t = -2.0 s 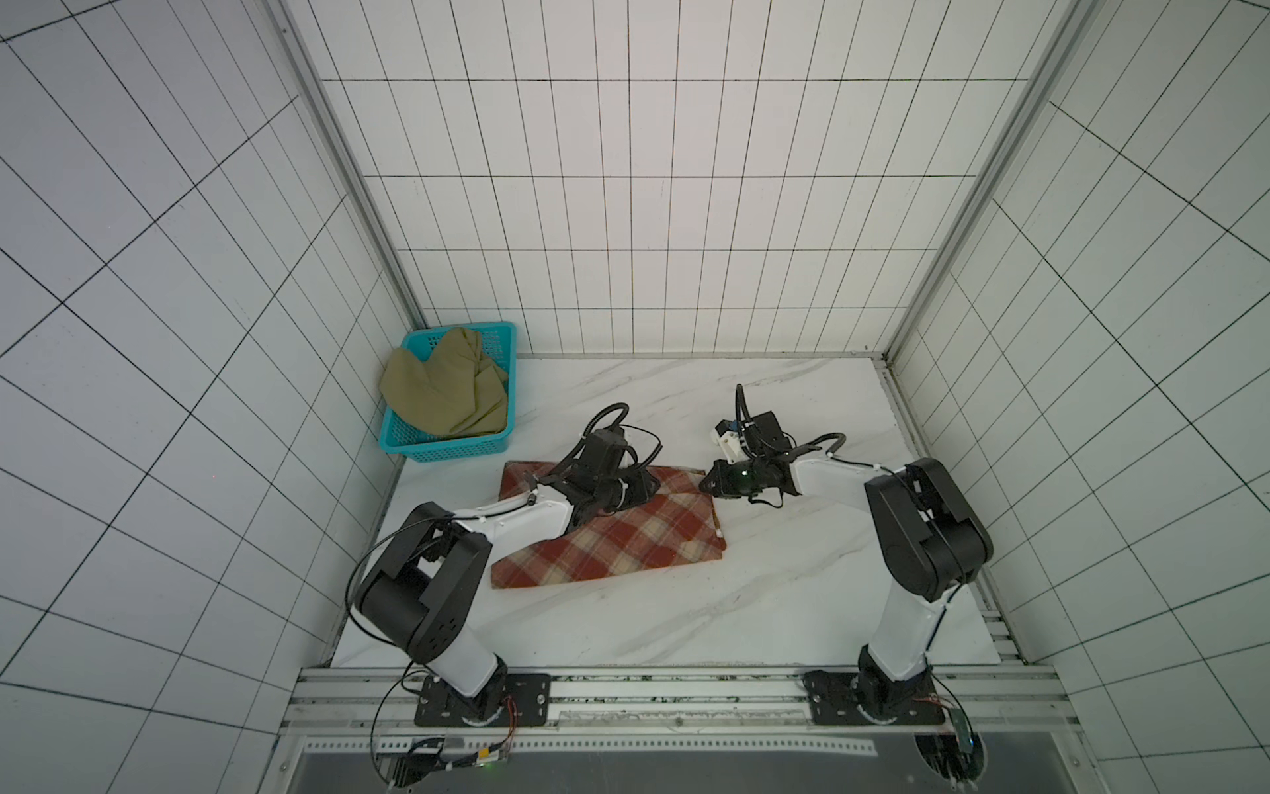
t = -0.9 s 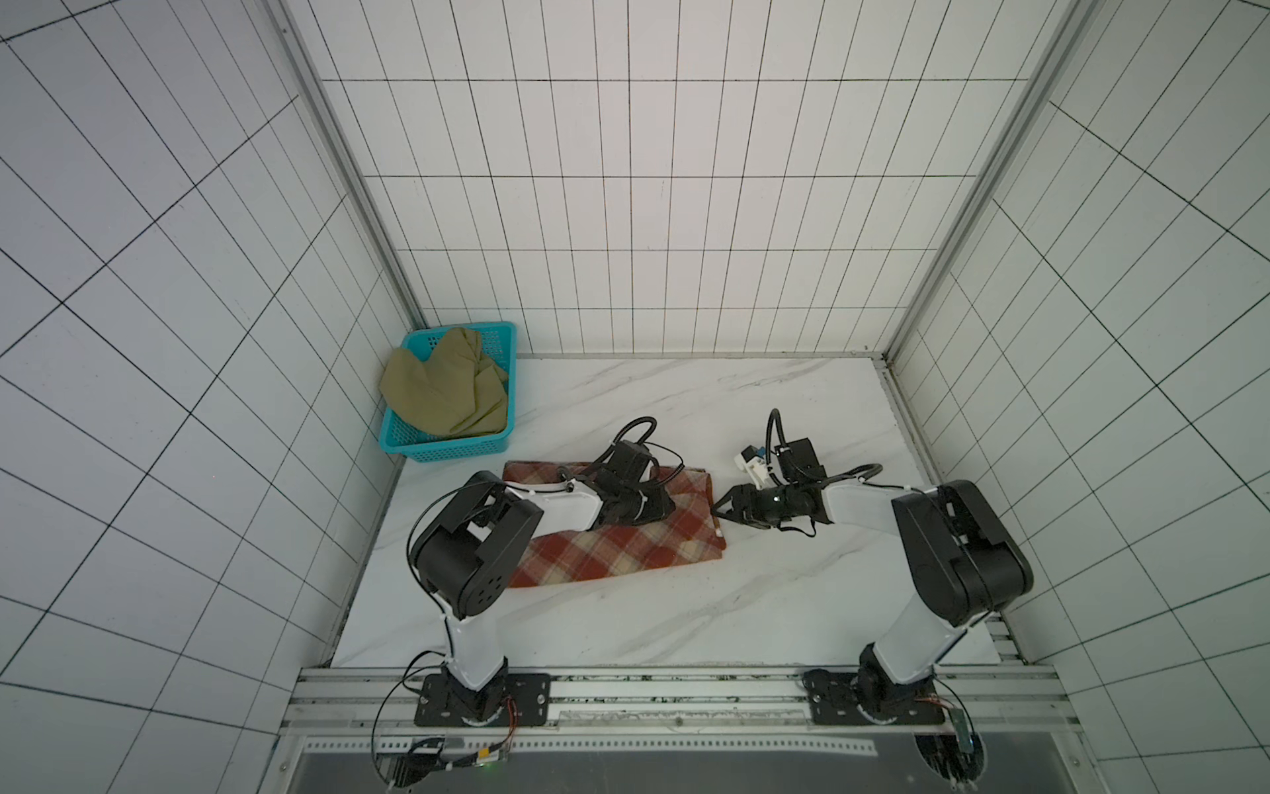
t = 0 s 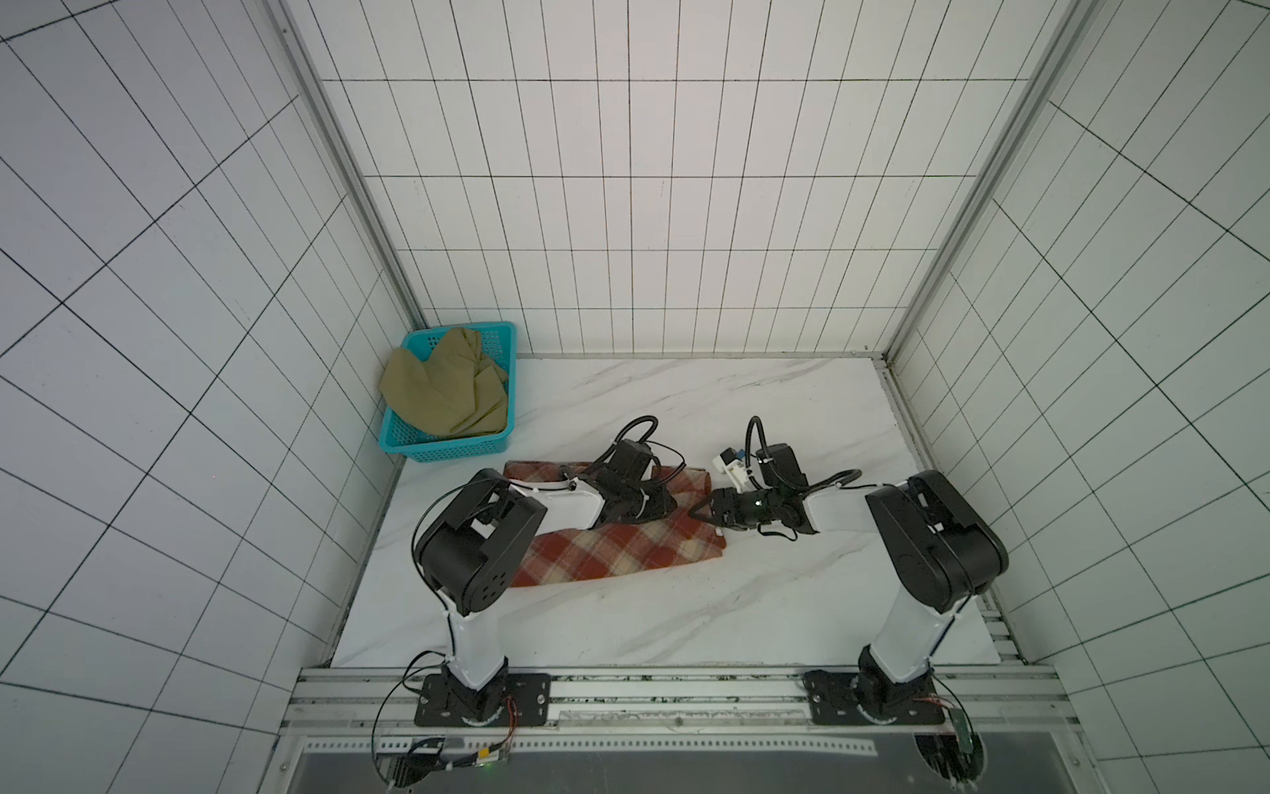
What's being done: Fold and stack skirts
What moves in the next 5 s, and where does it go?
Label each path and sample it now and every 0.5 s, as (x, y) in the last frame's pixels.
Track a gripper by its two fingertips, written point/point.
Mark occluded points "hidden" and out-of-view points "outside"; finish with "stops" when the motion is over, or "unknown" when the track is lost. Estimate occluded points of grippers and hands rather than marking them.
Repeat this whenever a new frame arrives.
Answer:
red plaid skirt: (605, 520) (606, 520) (607, 520) (628, 516) (661, 505) (685, 495) (675, 497) (670, 501) stops
robot's left gripper: (669, 508)/(677, 506) (669, 508)/(677, 506) (670, 505)/(677, 504) (627, 488)/(633, 485) (610, 527)/(617, 524) (645, 539)/(651, 537) (661, 535)/(666, 532) (658, 534)/(663, 532) (634, 525)/(640, 522) stops
robot's right gripper: (689, 514)/(702, 517) (686, 516)/(697, 519) (692, 522)/(694, 523) (718, 508)/(722, 509) (744, 485)/(748, 484) (753, 454)/(757, 453) (707, 466)/(710, 465) (685, 478)/(688, 477) (683, 492)/(686, 491) (681, 486)/(685, 485) (667, 502)/(670, 501)

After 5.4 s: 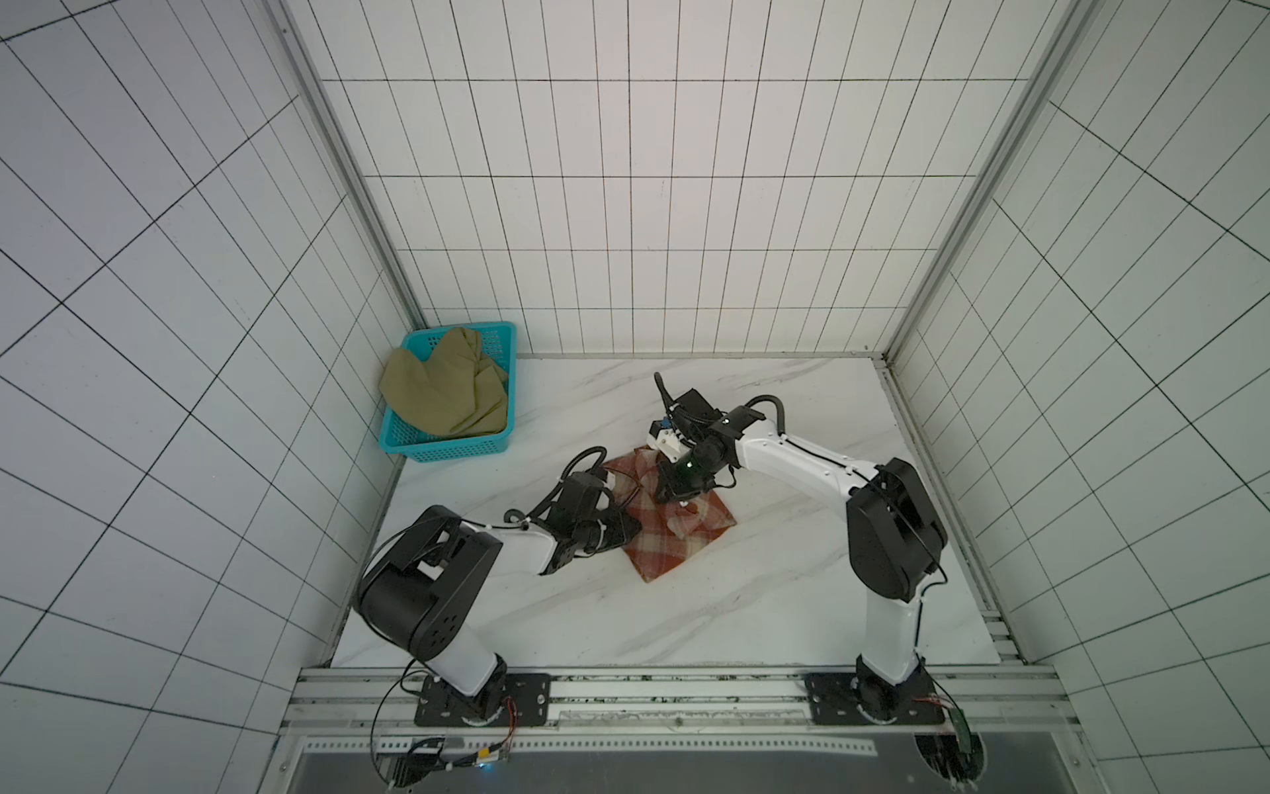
robot's left gripper: (636, 529)/(641, 528) (633, 532)/(637, 531) (622, 529)/(627, 527) (610, 522)/(614, 520) (598, 516)/(601, 514) (601, 501)/(605, 498) (619, 462)/(623, 459) (615, 474)/(617, 472) (612, 473)/(614, 471) (627, 456)/(630, 454) (634, 509)/(635, 508)
robot's right gripper: (656, 501)/(660, 500) (649, 506)/(652, 505) (646, 506)/(650, 505) (636, 507)/(653, 503) (624, 500)/(646, 495) (623, 489)/(641, 486) (641, 504)/(644, 504) (630, 529)/(635, 528) (624, 547)/(628, 545) (666, 475)/(669, 474) (673, 495)/(675, 495)

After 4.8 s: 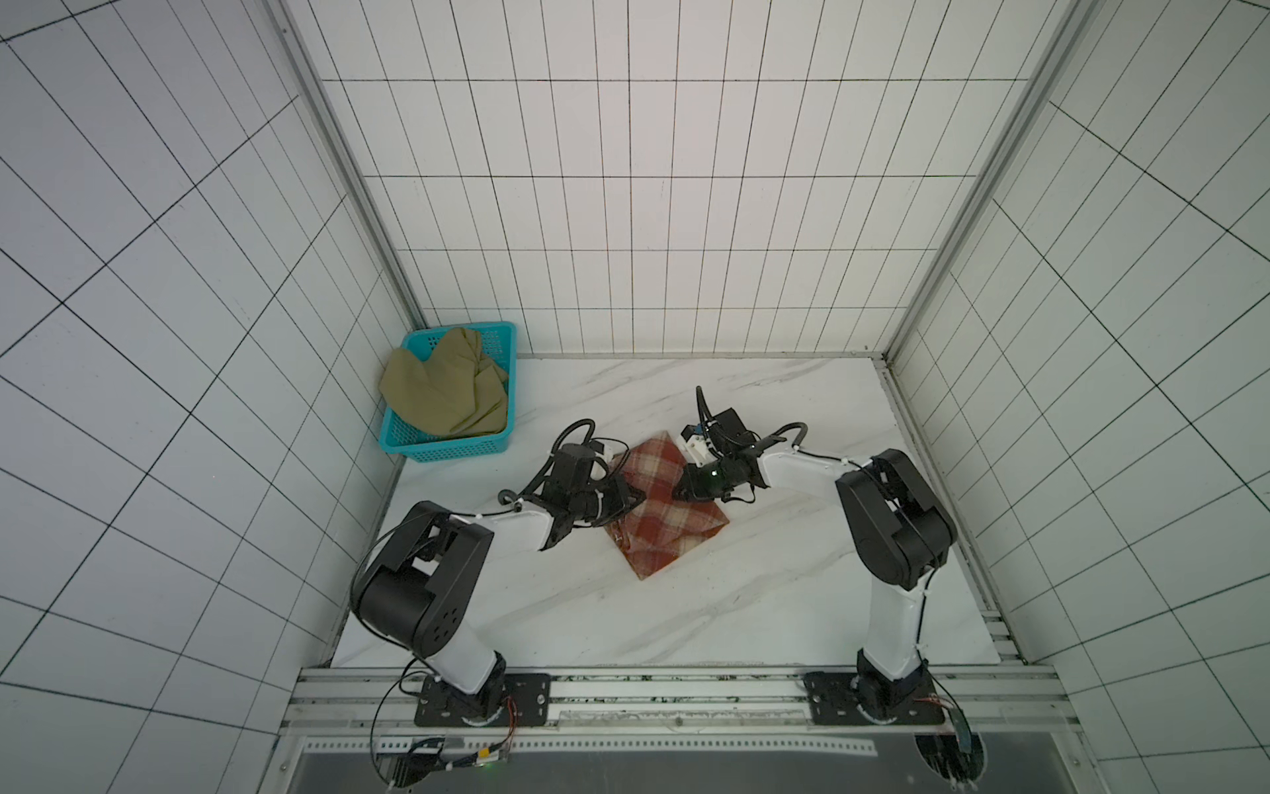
red plaid skirt: (657, 504) (649, 512) (646, 517) (647, 518) (649, 520) (637, 520) (637, 520) (667, 501) (696, 482) (746, 458) (788, 437)
robot's left gripper: (643, 496)/(645, 495) (625, 501)/(626, 500) (624, 458)/(625, 457) (627, 518)/(628, 517) (608, 516)/(608, 515) (600, 489)/(600, 489) stops
robot's right gripper: (673, 495)/(674, 495) (675, 521)/(676, 521) (650, 515)/(652, 514) (672, 475)/(674, 475) (687, 512)/(689, 513) (678, 518)/(700, 517) (679, 509)/(702, 507) (686, 507)/(688, 506) (744, 472)/(746, 472) (804, 448)/(806, 448) (834, 433)/(836, 434)

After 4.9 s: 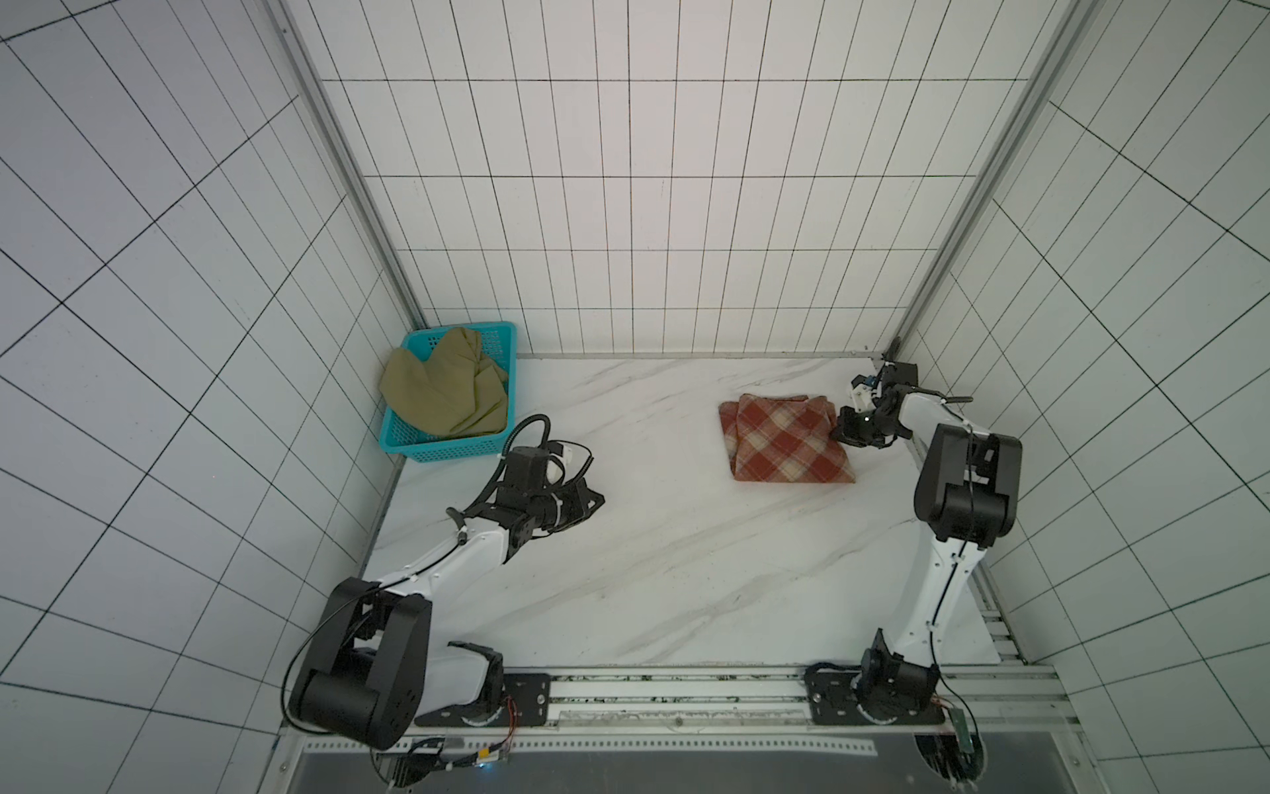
olive green skirt: (447, 387) (447, 387) (447, 387) (447, 387) (447, 387) (447, 387) (447, 387) (447, 386) (459, 370) (502, 336) (628, 389)
robot's left gripper: (602, 500)/(604, 499) (604, 491)/(605, 491) (605, 485)/(606, 484) (596, 462)/(602, 459) (472, 415)/(489, 401) (447, 405)/(466, 392) (449, 420)/(471, 404) (461, 409)/(462, 409) (443, 309)/(443, 309) (453, 202)/(453, 202) (651, 295)/(651, 295)
robot's right gripper: (832, 436)/(834, 436) (842, 422)/(844, 422) (849, 418)/(851, 418) (871, 364)/(885, 369) (764, 385)/(776, 389) (731, 398)/(741, 401) (723, 414)/(732, 417) (721, 406)/(729, 409) (720, 396)/(729, 399) (714, 388)/(724, 388) (728, 426)/(742, 425)

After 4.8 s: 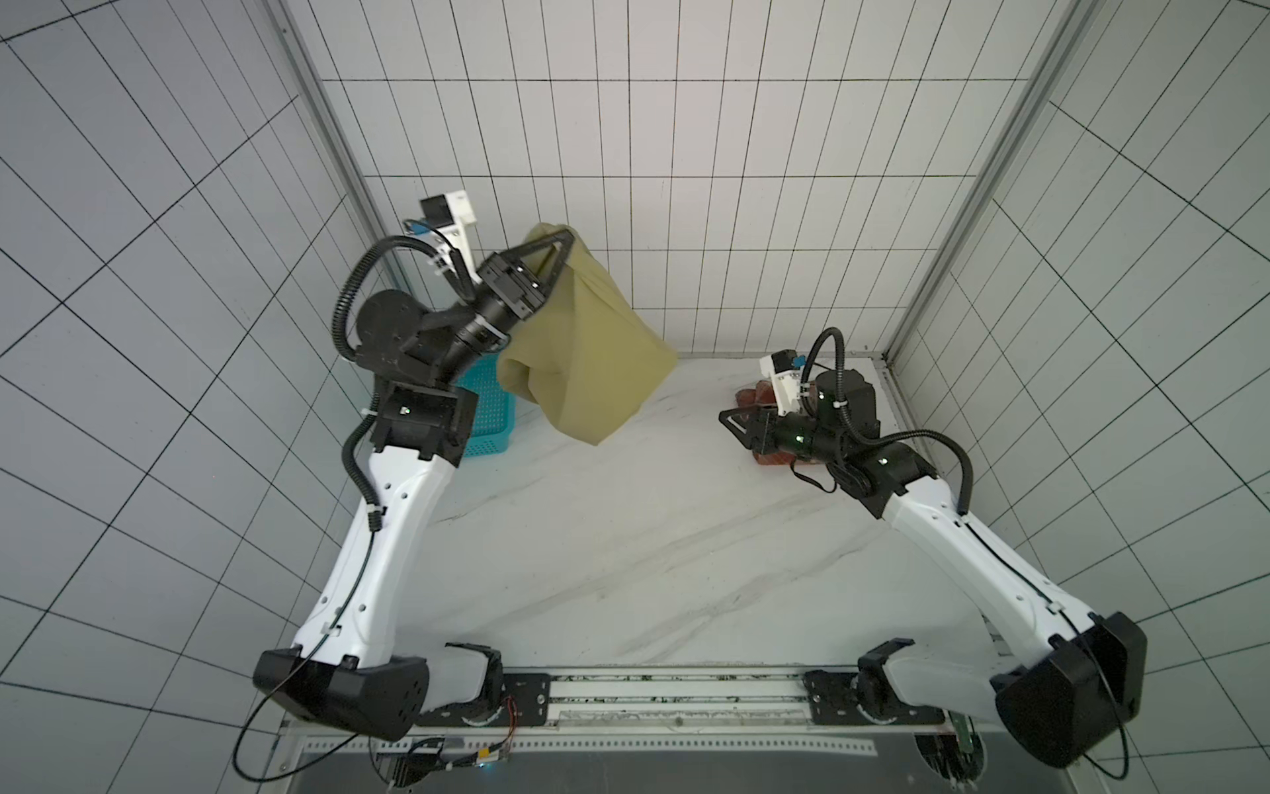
olive green skirt: (581, 345) (707, 469) (657, 498) (657, 496) (657, 496) (657, 496) (657, 496) (659, 495) (659, 468) (658, 416) (708, 436)
robot's left gripper: (569, 234)/(569, 234) (647, 389)/(647, 389) (582, 490)/(598, 474) (575, 548)/(594, 531) (607, 570)/(624, 556) (617, 550)/(630, 541) (614, 552)/(631, 541) (629, 532)/(629, 532) (588, 451)/(588, 451) (535, 357)/(535, 357) (527, 355)/(529, 350)
robot's right gripper: (720, 415)/(732, 414) (730, 451)/(745, 450) (703, 493)/(719, 492) (716, 544)/(733, 543) (714, 550)/(731, 550) (711, 555)/(727, 555) (709, 555)/(725, 555) (711, 558)/(718, 558) (725, 482)/(727, 482) (756, 379)/(756, 379) (765, 365)/(766, 365)

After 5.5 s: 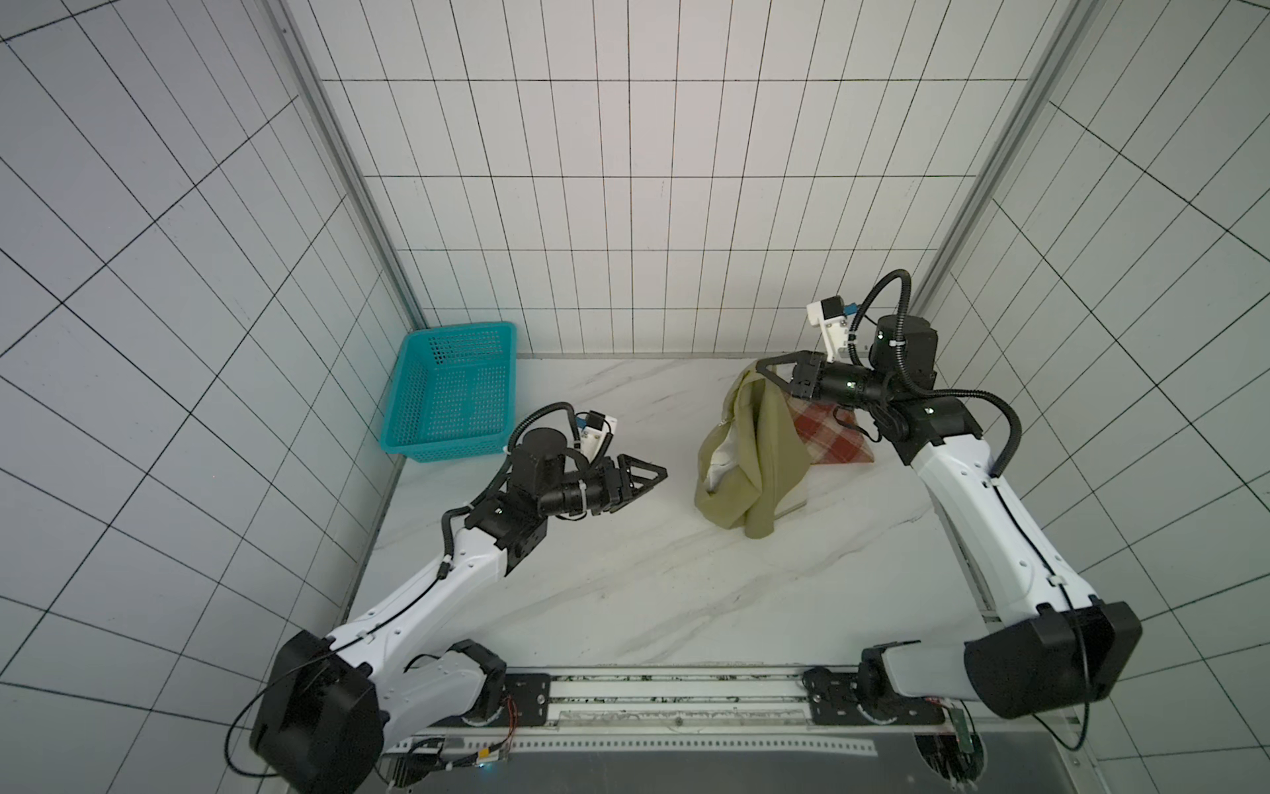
olive green skirt: (754, 455) (750, 452) (747, 451) (725, 445) (687, 431) (647, 412) (638, 428) (642, 351) (645, 482) (641, 504) (637, 517)
robot's left gripper: (652, 481)/(665, 472) (673, 463)/(693, 456) (669, 463)/(681, 459) (658, 464)/(658, 464) (571, 356)/(572, 356) (548, 361)/(548, 361) (553, 332)/(553, 332) (554, 318)/(554, 318) (571, 532)/(572, 532) (559, 534)/(575, 523) (570, 522)/(585, 510)
robot's right gripper: (760, 364)/(761, 364) (758, 358)/(759, 358) (758, 358)/(759, 359) (758, 359)/(759, 359) (753, 362)/(754, 362) (765, 360)/(766, 360) (738, 347)/(739, 347) (745, 319)/(746, 319) (735, 523)/(738, 523) (742, 523)/(755, 524) (730, 518)/(744, 522)

